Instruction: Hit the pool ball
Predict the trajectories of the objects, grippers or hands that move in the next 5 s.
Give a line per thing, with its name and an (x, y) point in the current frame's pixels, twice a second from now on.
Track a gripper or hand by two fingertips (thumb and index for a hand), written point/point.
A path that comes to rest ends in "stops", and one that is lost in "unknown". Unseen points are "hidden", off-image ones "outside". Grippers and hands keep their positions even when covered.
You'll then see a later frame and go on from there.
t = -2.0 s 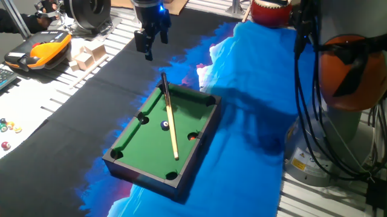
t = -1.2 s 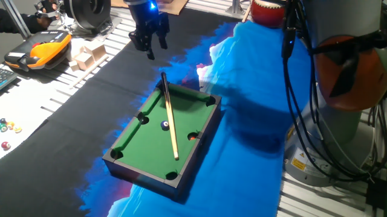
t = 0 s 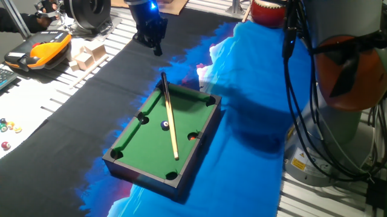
human hand: (51, 19)/(56, 7) (51, 19)/(56, 7) (47, 16)/(55, 6) (39, 9)/(46, 2) (33, 3)/(39, 0) outside outside outside (33, 4)/(38, 0) (37, 9)/(41, 3) (38, 9)/(42, 3)
gripper: (158, 53)/(158, 53) (159, 53)/(159, 53) (158, 53)/(158, 53) (158, 53)/(158, 53) (158, 54)/(158, 54) (158, 54)/(158, 54) (158, 54)/(158, 54) (156, 66)/(159, 65) (154, 74)/(162, 73) (159, 86)/(168, 85) (162, 91)/(170, 90)

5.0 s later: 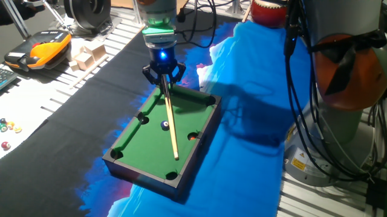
wooden pool cue: (170, 116) (170, 116) (170, 116) (170, 116) (170, 116) (170, 116) (172, 116) (169, 113) (163, 101) (161, 96) (163, 95)
human hand: (38, 9)/(42, 3) (38, 10)/(42, 3) (38, 10)/(42, 4) (38, 10)/(42, 4) (38, 10)/(42, 4) (38, 10)/(42, 3) (38, 10)/(42, 3) (36, 8)/(41, 2) (31, 4)/(35, 1) (29, 3)/(33, 0) (28, 2)/(32, 0)
gripper: (162, 91)/(171, 91) (163, 92)/(172, 92) (159, 93)/(174, 92) (160, 94)/(174, 93) (163, 94)/(171, 94) (163, 95)/(172, 94) (165, 94)/(170, 94) (162, 91)/(167, 91) (154, 81)/(159, 80) (145, 71)/(150, 70) (141, 70)/(146, 68)

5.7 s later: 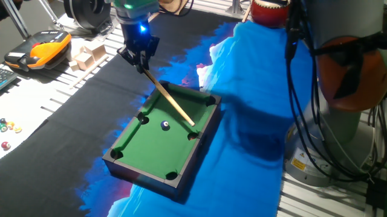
wooden pool cue: (165, 93) (166, 93) (166, 94) (164, 92) (160, 88) (156, 85) (156, 85) (156, 85) (156, 85) (155, 82) (148, 72)
gripper: (141, 70)/(146, 68) (141, 70)/(145, 68) (141, 70)/(145, 68) (141, 70)/(145, 68) (136, 63)/(140, 61) (132, 61)/(137, 59) (132, 61)/(137, 59) (132, 61)/(137, 58) (132, 61)/(137, 58) (131, 59)/(136, 56) (124, 46)/(128, 44)

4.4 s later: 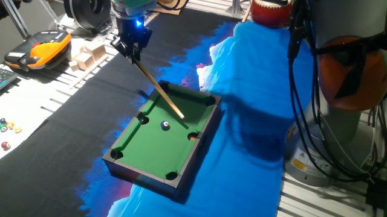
wooden pool cue: (156, 85) (149, 72) (142, 71) (141, 75) (140, 78) (142, 83) (145, 87) (148, 91) (148, 92) (148, 95) (150, 102)
dark blue pool ball: (165, 125) (165, 125) (165, 125) (165, 125) (165, 125) (167, 126) (173, 132) (180, 139) stops
gripper: (132, 60)/(137, 58) (125, 48)/(130, 46) (122, 45)/(127, 44) (121, 47)/(126, 45) (121, 51)/(126, 49) (122, 55)/(126, 53) (124, 64)/(129, 62) (125, 63)/(130, 61) (126, 64)/(130, 62) (127, 67)/(131, 66) (129, 74)/(134, 72)

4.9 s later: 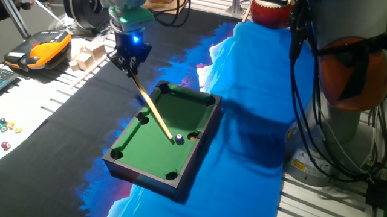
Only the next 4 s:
wooden pool cue: (149, 102) (153, 104) (153, 98) (152, 99) (151, 102) (152, 108) (144, 113) (106, 130) (69, 148)
dark blue pool ball: (180, 139) (184, 136) (191, 137) stops
human hand: (27, 5)/(32, 1) (28, 7)/(33, 2) (28, 7)/(33, 2) (28, 7)/(33, 2) (29, 9)/(34, 3) (31, 12)/(36, 6) (31, 12)/(36, 6) (30, 10)/(35, 4) (29, 7)/(33, 2)
gripper: (129, 73)/(134, 71) (131, 78)/(136, 76) (130, 75)/(135, 72) (129, 74)/(134, 72) (131, 76)/(135, 74) (133, 82)/(137, 80) (131, 84)/(138, 80) (131, 83)/(139, 79) (134, 75)/(134, 75)

